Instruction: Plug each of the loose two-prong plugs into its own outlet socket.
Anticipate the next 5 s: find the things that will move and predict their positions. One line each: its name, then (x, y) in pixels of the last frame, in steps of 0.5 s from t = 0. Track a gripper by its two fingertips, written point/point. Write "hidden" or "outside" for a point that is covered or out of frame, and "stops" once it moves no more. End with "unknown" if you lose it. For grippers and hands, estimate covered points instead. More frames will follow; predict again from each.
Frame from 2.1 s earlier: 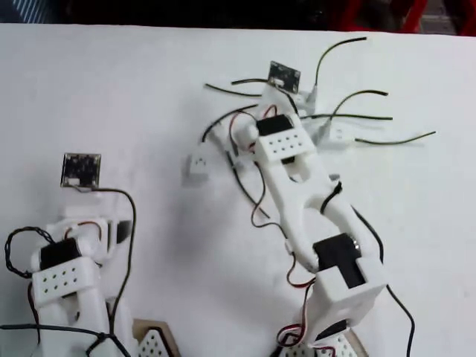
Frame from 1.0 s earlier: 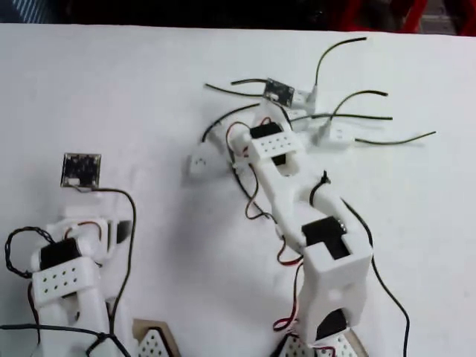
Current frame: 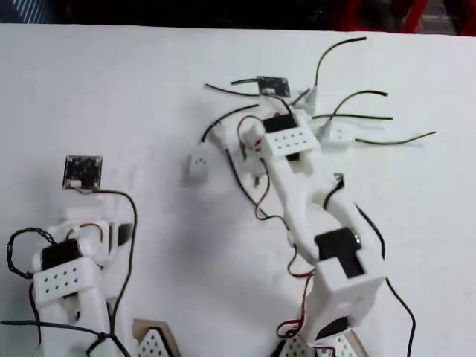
white two-prong plug with black cord: (257, 179) (292, 217) (294, 229) (295, 235) (293, 236) (289, 235) (286, 233) (286, 216) hidden (279, 162) (284, 165)
left gripper: (115, 228)/(129, 227) (115, 228)/(129, 227) (115, 228)/(129, 227) (115, 228)/(129, 227) (115, 228)/(129, 227) (115, 228)/(129, 227) (115, 228)/(129, 227) (115, 228)/(129, 227) (115, 228)/(129, 227) (115, 227)/(129, 226) (119, 218)/(135, 219)
right gripper: (254, 183)/(266, 181) (284, 213)/(299, 208) (286, 223)/(300, 218) (287, 229)/(301, 223) (284, 230)/(297, 223) (280, 231)/(293, 224) (276, 232)/(289, 224) (277, 213)/(291, 207) (274, 182)/(289, 178) (273, 173)/(287, 169) (278, 169)/(291, 170)

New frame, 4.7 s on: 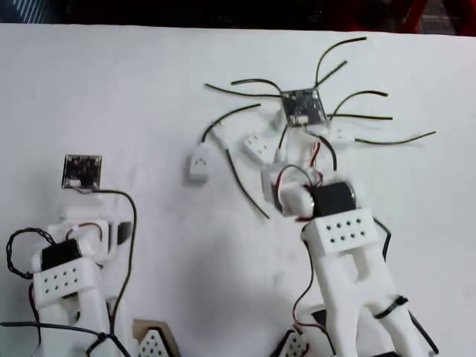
white outlet socket with black cord: (199, 163) (199, 163) (199, 163) hidden hidden (158, 155) (158, 157) (161, 156) (168, 151) (183, 152) (200, 166)
white two-prong plug with black cord: (279, 162) (288, 167) (309, 157) stops
white two-prong plug with black cord: (220, 136) (220, 136) (220, 136) (220, 136) hidden (206, 141) (206, 141) (206, 141) (206, 141) (206, 141) hidden
left gripper: (115, 226)/(129, 225) (121, 213)/(138, 214) (174, 189)/(190, 199) (209, 158)/(222, 170) (214, 157)/(228, 169) (159, 146)/(173, 155) (159, 149)/(173, 161) (162, 149)/(174, 162) (168, 145)/(178, 155) (182, 146)/(191, 158) (195, 164)/(205, 177)
right gripper: (272, 170)/(286, 166) (282, 168)/(295, 173) (300, 159)/(313, 165) stops

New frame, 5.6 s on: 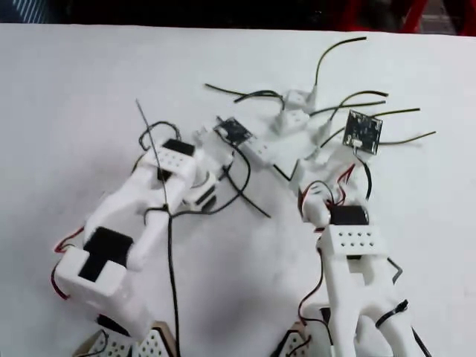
white two-prong plug with black cord: (310, 160) (310, 160) (310, 160) (310, 160) (268, 179) (226, 197) (192, 212) (195, 210) (197, 209) (199, 208) (201, 205)
left gripper: (197, 200)/(207, 210) (202, 197)/(211, 209) (187, 189)/(198, 195) (173, 181)/(185, 181) (168, 181)/(180, 177) (163, 182)/(175, 174) (160, 183)/(172, 172) (167, 188)/(179, 178) (173, 192)/(186, 184) (178, 196)/(192, 189) (160, 191)/(172, 183)
right gripper: (302, 161)/(315, 167) (302, 161)/(315, 167) (302, 161)/(315, 167) (302, 161)/(315, 167) (261, 181)/(274, 182) (220, 201)/(233, 197) (187, 217)/(201, 208) (188, 218)/(202, 209) (188, 218)/(202, 209) (189, 219)/(203, 210) (192, 213)/(207, 205)

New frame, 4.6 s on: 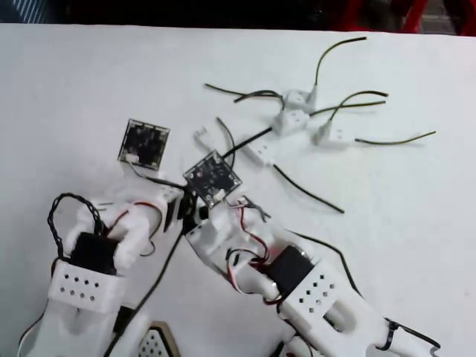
left gripper: (178, 196)/(192, 189) (155, 190)/(167, 182) (133, 186)/(144, 178) (120, 187)/(131, 178) (117, 187)/(128, 178) (117, 187)/(128, 178) (117, 187)/(128, 178) (117, 187)/(128, 178) (116, 187)/(127, 178) (110, 186)/(120, 178) (106, 186)/(116, 177)
right gripper: (189, 219)/(203, 210) (193, 211)/(208, 204) (195, 205)/(210, 197) stops

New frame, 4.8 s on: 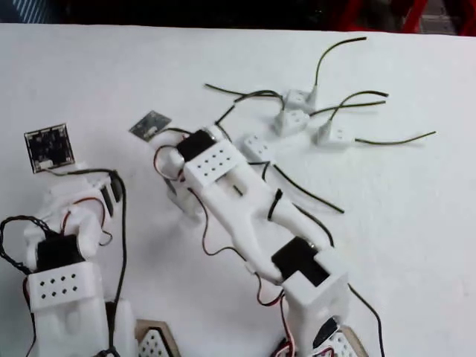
white socket with inserted plug: (335, 135) (335, 135) (335, 135) (335, 135) (335, 135) (335, 135) (335, 135) (335, 135) hidden hidden (338, 122)
right gripper: (196, 202)/(209, 193) (199, 203)/(212, 194) (197, 203)/(209, 194) (198, 202)/(210, 193) (201, 202)/(213, 193) (202, 203)/(215, 195) (201, 193)/(214, 184) (253, 160)/(266, 154) (306, 146)/(321, 144) (283, 149)/(299, 146) (254, 151)/(270, 145)

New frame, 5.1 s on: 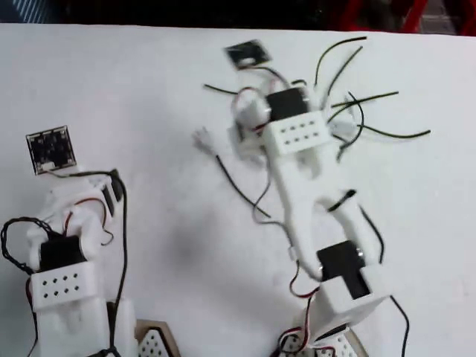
white two-prong plug with black cord: (206, 141) hidden hidden hidden (220, 162) (237, 175) (253, 192) (264, 196) (263, 205) stops
right gripper: (248, 151)/(265, 145) (201, 155)/(217, 147) (202, 152)/(217, 144) (205, 156)/(217, 150) (214, 169)/(227, 165) (231, 184)/(245, 183) (248, 196)/(263, 196) (265, 196)/(280, 194) (280, 196)/(295, 190) (275, 195)/(287, 182) (254, 191)/(266, 176)

